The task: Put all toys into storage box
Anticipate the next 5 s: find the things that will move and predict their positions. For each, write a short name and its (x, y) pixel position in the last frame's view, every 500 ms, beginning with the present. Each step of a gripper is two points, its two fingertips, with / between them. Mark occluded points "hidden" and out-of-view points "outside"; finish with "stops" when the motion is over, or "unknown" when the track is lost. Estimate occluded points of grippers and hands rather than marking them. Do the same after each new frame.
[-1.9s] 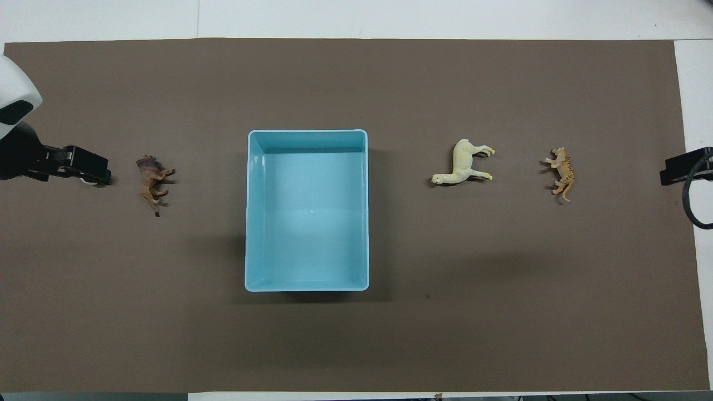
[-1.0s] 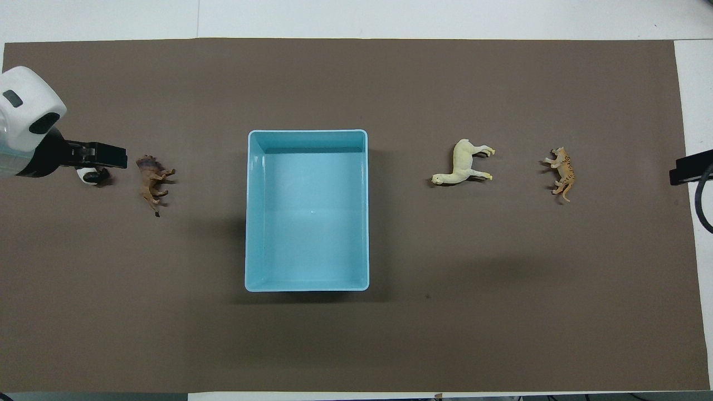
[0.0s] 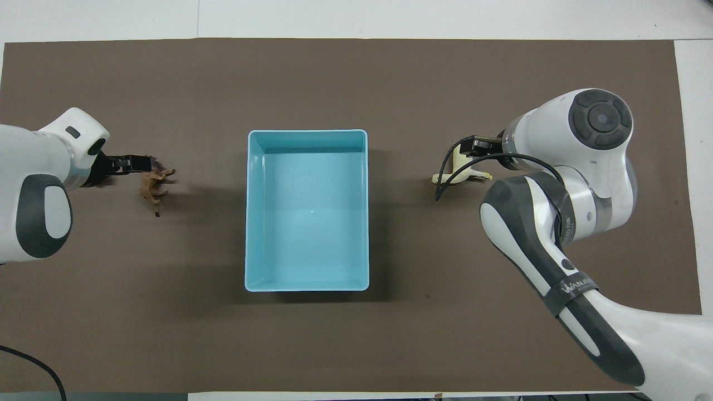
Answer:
brown toy lion: (154, 183) (154, 183) (149, 184) (150, 179) (205, 172) (286, 192) (309, 208) (312, 211) hidden (299, 211) (299, 211)
cream toy llama: (463, 164) (463, 164) (465, 164) (467, 163) (487, 156) (514, 156) (462, 176) (358, 206) hidden (332, 219) (332, 219)
robot's left gripper: (145, 165)/(102, 169) (159, 169)/(119, 173) (162, 169)/(136, 173) (158, 169)/(138, 172) (199, 143)/(178, 151) (293, 174)/(271, 185) (236, 153)/(194, 175) (134, 160)/(88, 167) (142, 162)/(101, 169) (125, 163)/(85, 171) (109, 168)/(70, 176)
robot's right gripper: (512, 160)/(470, 152) (486, 165)/(448, 157) (484, 164)/(448, 156) (473, 160)/(457, 157) (492, 147)/(473, 143) (531, 147)/(507, 144) (493, 158)/(469, 157) (363, 194)/(342, 193) (340, 208)/(310, 206) (412, 162)/(363, 157) (546, 119)/(499, 128)

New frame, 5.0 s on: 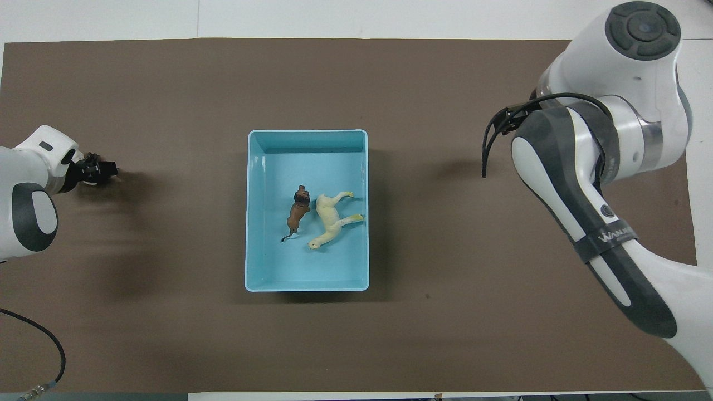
black and white toy panda: (90, 170) (93, 158) (143, 152) (248, 163) (278, 180) stops
orange toy tiger: hidden hidden (561, 174) (561, 174) (564, 171) (546, 158) (404, 165) hidden (300, 246) (303, 257) (303, 257)
robot's left gripper: (109, 168)/(70, 176) (105, 168)/(82, 173) (151, 146)/(128, 154) (258, 163)/(237, 176) (294, 181)/(270, 196) (251, 168)/(208, 190) (131, 194)/(73, 206) (123, 203)/(63, 212) (114, 182)/(56, 190) (112, 179)/(54, 186) (111, 179)/(52, 185)
robot's right gripper: (549, 119)/(503, 129) (594, 152)/(554, 165) (590, 158)/(552, 171) (586, 158)/(549, 170) (575, 158)/(558, 164) (561, 152)/(544, 158) (421, 154)/(401, 156) (331, 206)/(311, 207) (360, 192)/(314, 187) (497, 120)/(446, 115) (634, 138)/(575, 140)

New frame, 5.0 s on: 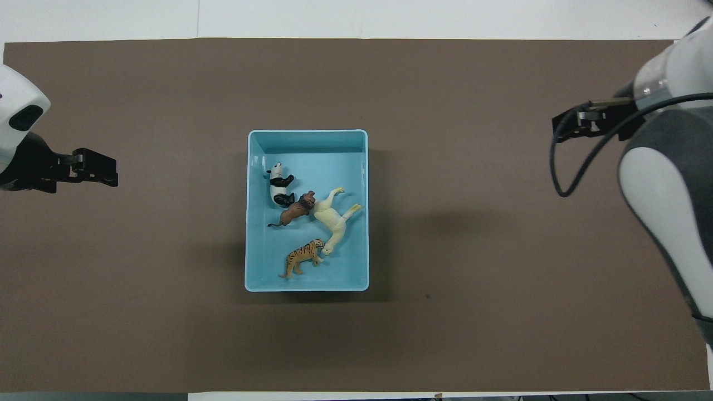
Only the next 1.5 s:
robot's right gripper: (622, 134)/(563, 137) outside/(663, 164) outside/(667, 180) outside/(663, 179)

